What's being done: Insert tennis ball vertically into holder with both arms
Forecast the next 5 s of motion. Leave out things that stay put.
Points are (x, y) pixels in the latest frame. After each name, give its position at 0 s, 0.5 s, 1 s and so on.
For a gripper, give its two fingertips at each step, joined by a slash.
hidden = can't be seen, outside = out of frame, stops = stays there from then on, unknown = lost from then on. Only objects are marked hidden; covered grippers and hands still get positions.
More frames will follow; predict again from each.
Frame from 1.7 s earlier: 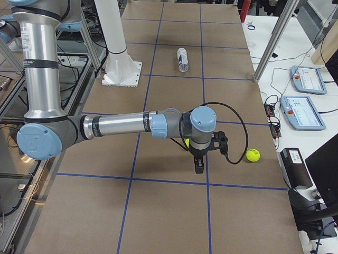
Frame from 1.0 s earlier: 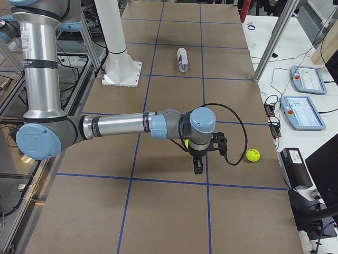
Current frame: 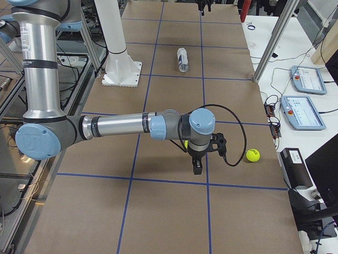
clear tennis ball can: (183, 60) (183, 60) (183, 60) (183, 60) (183, 60) (183, 60) (183, 60) (183, 60) (185, 57) (188, 54) (194, 53)
robot's left gripper: (207, 24)/(198, 27) (203, 38)/(192, 40) (194, 51)/(182, 54) (190, 59)/(179, 60) (191, 62)/(180, 64) (190, 65)/(179, 66) (188, 67)/(177, 68) (188, 67)/(177, 69) (188, 66)/(179, 68) (192, 58)/(182, 61) (201, 46)/(192, 52)

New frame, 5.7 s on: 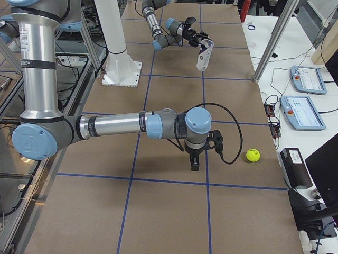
clear tennis ball can: (204, 55) (203, 57) (201, 59) stops
robot's left gripper: (210, 42)/(204, 47) (208, 44)/(202, 48) (205, 47)/(199, 52) (205, 48)/(199, 53) (205, 48)/(198, 53) (206, 44)/(198, 50) (211, 30)/(204, 37) (208, 25)/(202, 31) (203, 22)/(198, 26) (202, 24)/(199, 28) (202, 26)/(200, 29)
robot's right gripper: (191, 148)/(193, 167) (192, 147)/(194, 166) (192, 147)/(194, 166) (191, 148)/(193, 166) (192, 147)/(194, 166) (192, 147)/(195, 165) (193, 144)/(196, 162) (197, 136)/(202, 154) (197, 134)/(200, 152) (194, 130)/(195, 146) (190, 131)/(191, 144)

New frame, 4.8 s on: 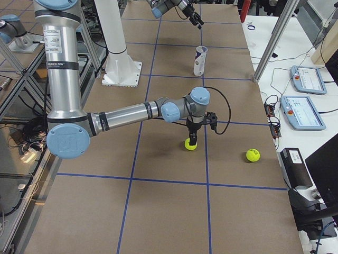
yellow tennis ball: (191, 144) (191, 144) (191, 144) (192, 141) (194, 136) (198, 125) (206, 106) (210, 94) (210, 90) (209, 86) (209, 83)
robot's left gripper: (202, 25)/(200, 29) (203, 26)/(201, 30) (203, 27)/(201, 31) (203, 27)/(201, 31) (204, 28)/(202, 32) (197, 39)/(193, 44) (185, 53)/(180, 58) (186, 60)/(181, 66) (189, 62)/(184, 68) (195, 60)/(190, 67) (197, 61)/(192, 68)
robot's right gripper: (190, 131)/(191, 145) (191, 132)/(193, 146) (190, 138)/(193, 151) (189, 139)/(191, 151) (190, 136)/(193, 145) (198, 121)/(201, 131) (207, 102)/(208, 112) (209, 87)/(210, 96) (209, 82)/(210, 91) stops

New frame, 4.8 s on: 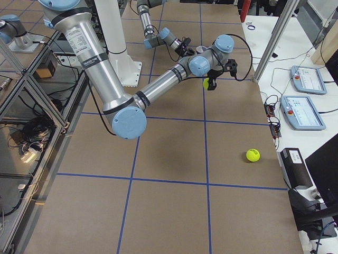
yellow tennis ball: (209, 84) (209, 83) (208, 79) (206, 73) (202, 60) (199, 46) (201, 44) (205, 43) (206, 45) (204, 53) (202, 62)
robot's left gripper: (196, 61)/(192, 67) (199, 62)/(194, 69) (199, 63)/(195, 71) (200, 64)/(196, 71) (201, 65)/(198, 71) stops
robot's right gripper: (208, 80)/(209, 90) (208, 79)/(209, 89) (207, 77)/(208, 87) (206, 69)/(207, 79) (202, 51)/(202, 60) (197, 41)/(198, 50) (200, 39)/(201, 47) (205, 39)/(206, 47) stops

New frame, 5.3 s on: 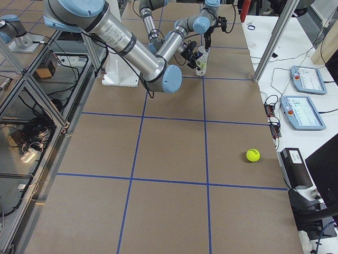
robot's right gripper: (205, 38)/(206, 49) (216, 44)/(218, 55) (235, 82)/(242, 93) (242, 121)/(252, 132) (244, 142)/(256, 152) (247, 146)/(259, 155) (247, 144)/(259, 152) (248, 148)/(260, 156) (247, 149)/(260, 157) (248, 151)/(260, 158) (251, 153)/(258, 157)

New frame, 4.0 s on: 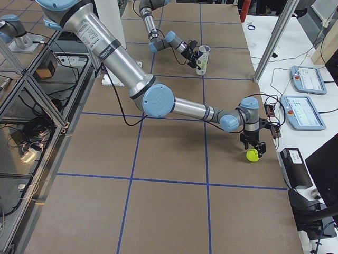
robot's right gripper: (247, 149)/(260, 157) (248, 151)/(260, 158) (251, 153)/(258, 157) (256, 149)/(261, 153) (263, 147)/(263, 147) (268, 140)/(274, 144) (274, 136)/(281, 147) (273, 143)/(276, 155) (267, 145)/(269, 158) (259, 149)/(261, 161) (256, 152)/(258, 164)

